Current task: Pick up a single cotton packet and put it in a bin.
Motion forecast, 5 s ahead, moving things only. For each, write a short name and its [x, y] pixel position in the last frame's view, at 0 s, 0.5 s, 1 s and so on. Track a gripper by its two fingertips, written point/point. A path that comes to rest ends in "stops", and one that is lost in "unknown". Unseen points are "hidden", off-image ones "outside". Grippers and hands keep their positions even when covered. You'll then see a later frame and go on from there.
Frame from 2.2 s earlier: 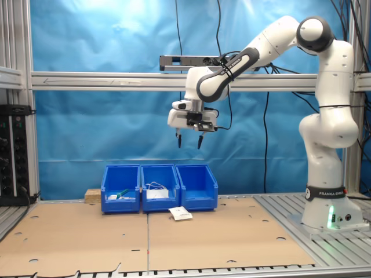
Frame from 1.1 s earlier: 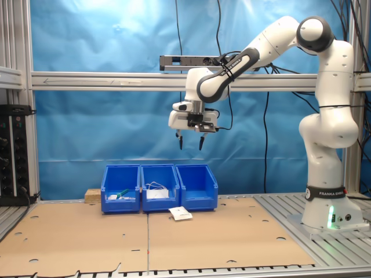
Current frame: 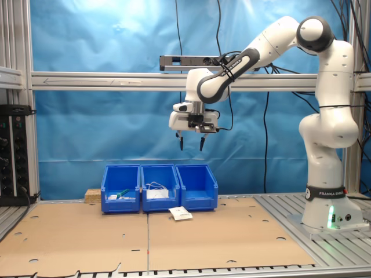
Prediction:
gripper: [182, 150]/[200, 151] [182, 150]/[200, 151] [182, 150]/[200, 151] [182, 150]/[200, 151] [181, 150]/[200, 151] [179, 151]/[197, 151] [173, 154]/[191, 153] [172, 160]/[191, 159] [183, 176]/[203, 174] [183, 191]/[204, 187] [177, 204]/[197, 200]

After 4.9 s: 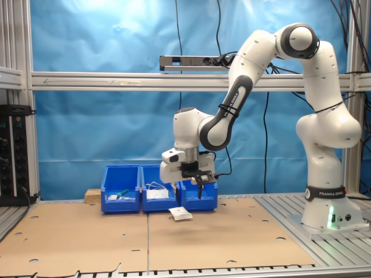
gripper: [179, 202]/[199, 198] [167, 206]/[187, 203] [167, 209]/[187, 205] [169, 206]/[189, 202] [172, 209]/[191, 206] [172, 214]/[191, 210] stops

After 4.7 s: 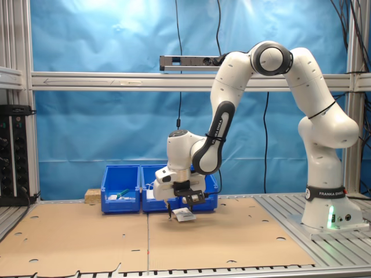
white cotton packet: [184, 214] [184, 214] [183, 215] [181, 212] [181, 212] [180, 210] [176, 197] [175, 173] [181, 157] [189, 153] [195, 152]
gripper: [171, 216]/[190, 212] [171, 216]/[190, 212] [171, 216]/[190, 212] [177, 215]/[184, 213] [179, 214]/[182, 214] [178, 213]/[181, 213] [173, 202]/[176, 202] [172, 178]/[175, 177] [179, 162]/[182, 162] [188, 158]/[190, 157] [194, 156]/[197, 155]

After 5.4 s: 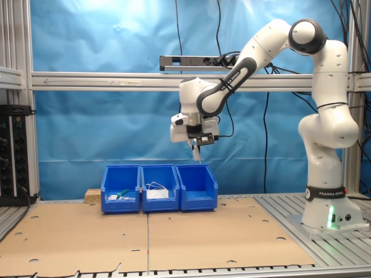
white cotton packet: [197, 153] [195, 153] [195, 153] [195, 157] [197, 177] [194, 194] stops
gripper: [195, 157]/[198, 157] [194, 157]/[197, 157] [194, 157]/[196, 156] [194, 157]/[196, 156] [193, 157]/[197, 156] [187, 158]/[202, 155] stops

